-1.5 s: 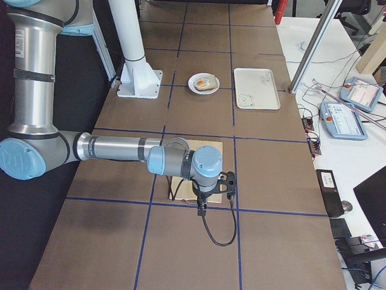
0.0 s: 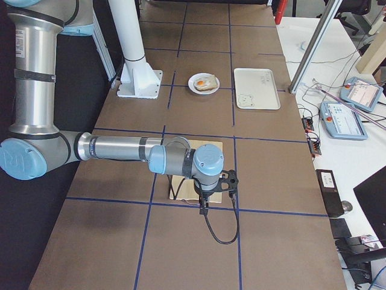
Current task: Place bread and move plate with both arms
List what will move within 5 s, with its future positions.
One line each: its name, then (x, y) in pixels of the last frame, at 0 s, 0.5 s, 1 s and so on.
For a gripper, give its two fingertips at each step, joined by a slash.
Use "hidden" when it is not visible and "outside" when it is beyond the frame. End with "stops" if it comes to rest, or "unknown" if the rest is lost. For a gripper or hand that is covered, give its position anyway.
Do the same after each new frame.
robot's right gripper: (204, 187)/(203, 209) (206, 185)/(206, 207) (210, 181)/(212, 202) (214, 173)/(215, 194) (210, 166)/(208, 185) (204, 165)/(203, 183) (204, 163)/(203, 180) (203, 166)/(202, 181) (202, 168)/(201, 181) stops

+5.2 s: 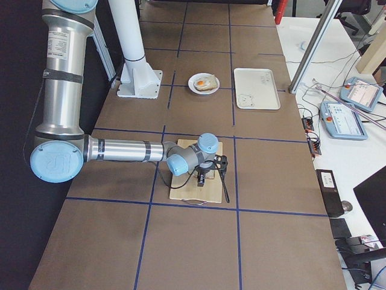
plain bread slice: (201, 170) (202, 169) (203, 167) (204, 159) (206, 148) (213, 133) (220, 99) (218, 73) (199, 74) (200, 78) (201, 79)
robot's right gripper: (201, 171)/(200, 184) (201, 173)/(200, 181) (202, 173)/(202, 174) (201, 167)/(201, 167) (206, 152)/(206, 152) (213, 136)/(213, 136) (223, 101)/(223, 101) (219, 72)/(219, 72) (203, 68)/(203, 68) (200, 74)/(200, 74) (203, 79)/(203, 79)

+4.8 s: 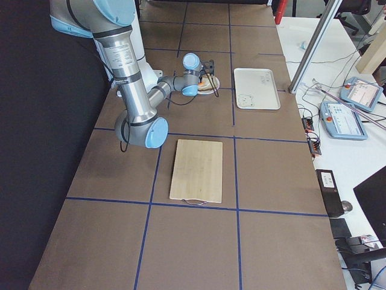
robot's left gripper: outside outside outside outside outside/(222, 1) (226, 10)/(227, 13) (226, 23)/(229, 23) (220, 39)/(224, 38) (210, 54)/(214, 53) (204, 67)/(207, 66) (204, 72)/(206, 72)
robot's right gripper: (201, 76)/(201, 76) (206, 81)/(206, 81) (208, 81)/(208, 83) (210, 74)/(210, 86) (224, 75)/(223, 89) (236, 80)/(236, 94) (239, 99)/(243, 110) (233, 116)/(238, 130) (220, 138)/(226, 154) (215, 145)/(220, 163) (215, 146)/(221, 164)

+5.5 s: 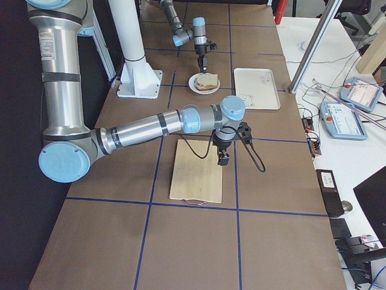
plain bread slice: (207, 80) (207, 80) (207, 80) (207, 80) (207, 81) (213, 79) (220, 76) (230, 75) (242, 77) (253, 79) (259, 80)
white round plate: (204, 84) (204, 84) (204, 84) (204, 84) (204, 85) (209, 81) (216, 77) (225, 77) (237, 80) (249, 83) (255, 84)
bread slice with fried egg: (206, 83) (206, 83) (206, 84) (206, 84) (206, 84) (212, 82) (218, 78) (228, 78) (240, 80) (251, 82) (258, 83)
robot's left gripper: (202, 73)/(205, 74) (200, 75)/(202, 76) (200, 76)/(201, 77) (200, 78)/(201, 78) (200, 78)/(201, 78) (201, 76)/(201, 76) (209, 69)/(209, 69) (218, 63)/(218, 63) (232, 66)/(232, 66) (242, 75)/(243, 75) (245, 80)/(245, 80)

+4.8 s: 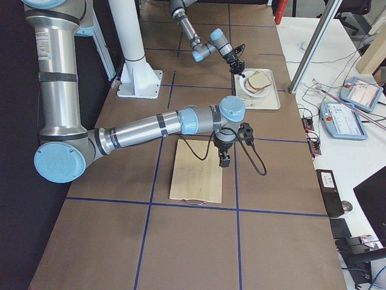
robot's left gripper: (244, 78)/(244, 78) (246, 79)/(246, 79) (244, 77)/(248, 75) (239, 58)/(248, 55) (241, 31)/(247, 30) (243, 14)/(247, 16) (234, 4)/(234, 9) outside/(222, 1) outside stops
robot's right gripper: (217, 146)/(221, 165) (217, 147)/(221, 165) (216, 147)/(221, 165) (216, 148)/(220, 166) (216, 149)/(220, 167) (216, 150)/(220, 169) (217, 152)/(220, 170) (218, 156)/(221, 175) (218, 165)/(220, 185) (211, 183)/(211, 205) (201, 192)/(200, 215)

